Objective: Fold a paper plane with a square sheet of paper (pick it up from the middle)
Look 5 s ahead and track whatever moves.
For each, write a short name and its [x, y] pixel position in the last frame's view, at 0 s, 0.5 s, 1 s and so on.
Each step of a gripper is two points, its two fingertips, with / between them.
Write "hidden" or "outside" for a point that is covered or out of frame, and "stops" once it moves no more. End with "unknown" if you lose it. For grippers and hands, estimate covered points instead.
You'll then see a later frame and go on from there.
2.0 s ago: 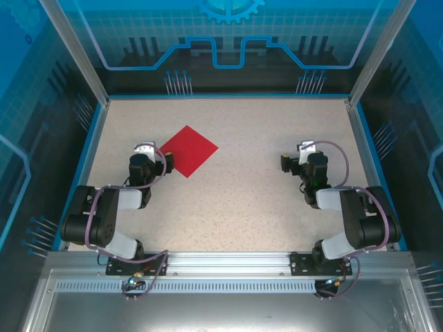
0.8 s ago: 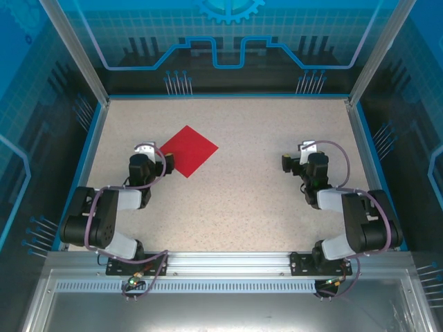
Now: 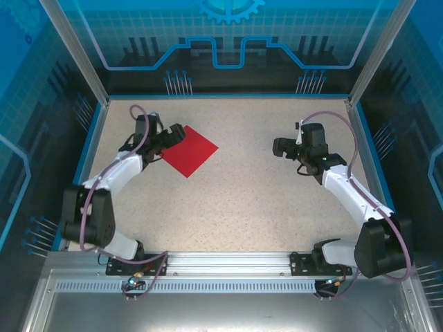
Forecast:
red square paper sheet: [187, 151] [187, 151] [188, 150] [196, 162] [204, 174] [210, 184] [210, 184] [212, 185] [234, 188] [241, 189] [241, 189]
robot's left gripper: [160, 142]/[179, 132] [182, 146]/[199, 137] [185, 151]/[202, 142] [195, 156]/[213, 149] [207, 182]/[227, 179] [198, 162]/[218, 153] [159, 163]/[175, 147] [150, 164]/[166, 147] [153, 165]/[169, 149] [158, 169]/[174, 153] [164, 173]/[182, 159]
robot's right gripper: [279, 144]/[302, 146] [275, 152]/[297, 157] [271, 154]/[293, 158] [272, 149]/[294, 153] [275, 151]/[297, 155] [244, 161]/[266, 159] [198, 180]/[214, 177] [185, 194]/[196, 191] [217, 206]/[231, 200] [225, 189]/[247, 181] [230, 195]/[251, 187]

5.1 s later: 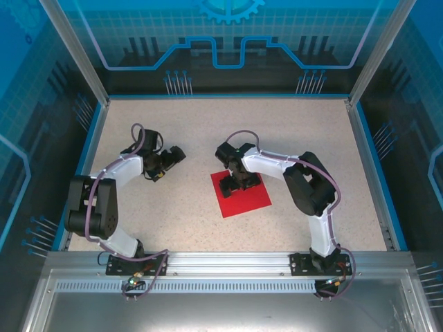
red square paper sheet: [241, 189] [241, 189] [240, 189] [240, 190] [239, 187] [229, 182] [227, 182] [232, 184] [236, 184] stops
robot's left gripper: [164, 173]/[182, 159] [165, 171]/[182, 158] [165, 172]/[182, 159] [165, 172]/[183, 159] [167, 172]/[185, 159] [174, 172]/[191, 159] [189, 175]/[204, 163] [205, 175]/[218, 166] [217, 183]/[225, 176] [225, 182]/[228, 179] [236, 181]/[236, 181]
robot's right gripper: [230, 195]/[250, 187] [230, 195]/[249, 188] [229, 193]/[251, 186] [230, 197]/[250, 192] [234, 194]/[246, 192] [231, 185]/[235, 185] [229, 184]/[236, 186] [237, 189]/[251, 189] [240, 186]/[253, 187] [239, 186]/[252, 188] [247, 174]/[259, 178]

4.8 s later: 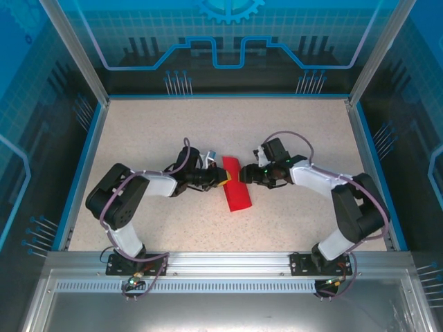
robot's left gripper: [230, 179]/[230, 179] [238, 182]/[238, 182] [231, 188]/[233, 187] [222, 186]/[229, 182] [217, 180]/[224, 177] [218, 182]/[224, 179] [220, 182]/[224, 181] [227, 183]/[229, 182] stops
robot's right gripper: [241, 179]/[254, 181] [246, 179]/[258, 182] [240, 185]/[251, 187] [242, 188]/[251, 188] [241, 189]/[252, 189] stops

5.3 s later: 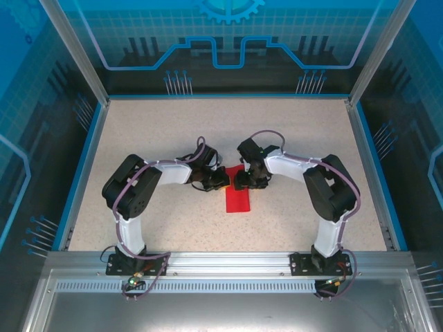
robot's right gripper: [239, 189]/[252, 188] [235, 177]/[238, 177] [235, 185]/[235, 185] [238, 188]/[238, 188] [249, 188]/[249, 188] [240, 180]/[240, 180] [255, 176]/[255, 176] [240, 173]/[240, 173] [255, 165]/[255, 165] [244, 182]/[244, 182] [246, 202]/[246, 202]

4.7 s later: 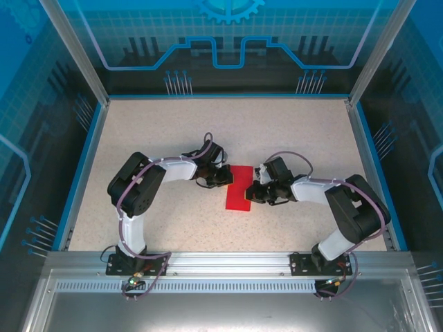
red square paper sheet: [239, 187] [239, 187] [239, 187] [239, 187] [239, 187] [239, 187] [237, 186] [236, 186] [247, 184] [256, 188] [254, 189]
robot's left gripper: [230, 183]/[230, 183] [230, 183]/[230, 183] [230, 183]/[230, 183] [230, 183]/[230, 183] [229, 183]/[229, 183] [229, 183]/[229, 183] [223, 181]/[225, 180] [211, 182]/[214, 181] [221, 182]/[224, 181] [247, 200]/[247, 200] [247, 201]/[247, 201]
robot's right gripper: [246, 197]/[246, 197] [246, 203]/[246, 203] [251, 211]/[251, 211] [241, 186]/[241, 186] [241, 195]/[241, 195] [253, 213]/[253, 213] [242, 172]/[242, 172] [231, 173]/[231, 173] [250, 169]/[250, 169] [268, 185]/[268, 185] [258, 191]/[259, 191]

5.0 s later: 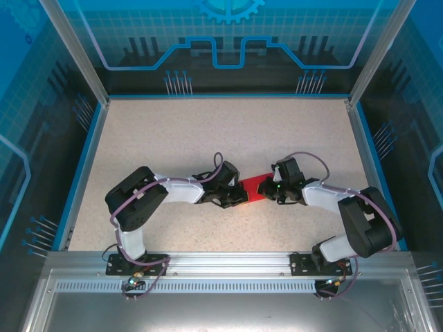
red square paper sheet: [254, 189] [253, 189] [253, 190] [252, 190] [251, 190] [251, 190] [246, 189] stops
robot's left gripper: [247, 201]/[247, 201] [246, 201]/[246, 201] [249, 201]/[249, 201] [248, 202]/[248, 202] [245, 200]/[245, 200] [238, 199]/[238, 199] [233, 197]/[233, 197] [230, 192]/[230, 192] [236, 199]/[236, 199] stops
robot's right gripper: [259, 191]/[259, 191] [253, 196]/[253, 196] [252, 197]/[252, 197] [253, 198]/[253, 198] [262, 196]/[262, 196] [264, 196]/[264, 196] [260, 195]/[260, 195] [244, 195]/[244, 195] [245, 195]/[245, 195] [245, 195]/[245, 195] [251, 196]/[251, 196]

